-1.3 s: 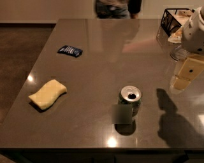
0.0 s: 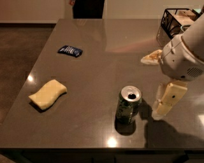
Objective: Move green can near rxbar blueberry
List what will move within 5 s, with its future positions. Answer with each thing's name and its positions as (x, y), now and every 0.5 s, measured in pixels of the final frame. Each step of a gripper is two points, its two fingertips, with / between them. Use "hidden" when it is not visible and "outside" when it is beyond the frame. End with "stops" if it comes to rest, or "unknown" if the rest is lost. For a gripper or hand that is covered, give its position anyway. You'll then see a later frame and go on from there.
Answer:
green can: (128, 105) (128, 105) (128, 105) (128, 105) (128, 105) (127, 103) (126, 101) (117, 89) (108, 77) (98, 65) (89, 53)
robot gripper: (141, 61)/(155, 118) (133, 62)/(148, 117) (125, 64)/(140, 117) (124, 68)/(141, 121) (119, 73)/(139, 127) (118, 83)/(130, 116) (117, 85)/(126, 110) (108, 72)/(115, 96) (99, 61)/(104, 82) (90, 50)/(94, 69) (81, 40)/(83, 56)

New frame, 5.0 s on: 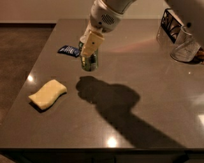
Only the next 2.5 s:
green can: (89, 53) (86, 49) (83, 46) (82, 43) (84, 44) (85, 46)
robot gripper: (81, 40)/(83, 56) (79, 36)/(80, 51) (76, 33)/(76, 47) (75, 31)/(75, 44) (77, 32)/(77, 44) (79, 34)/(78, 46)

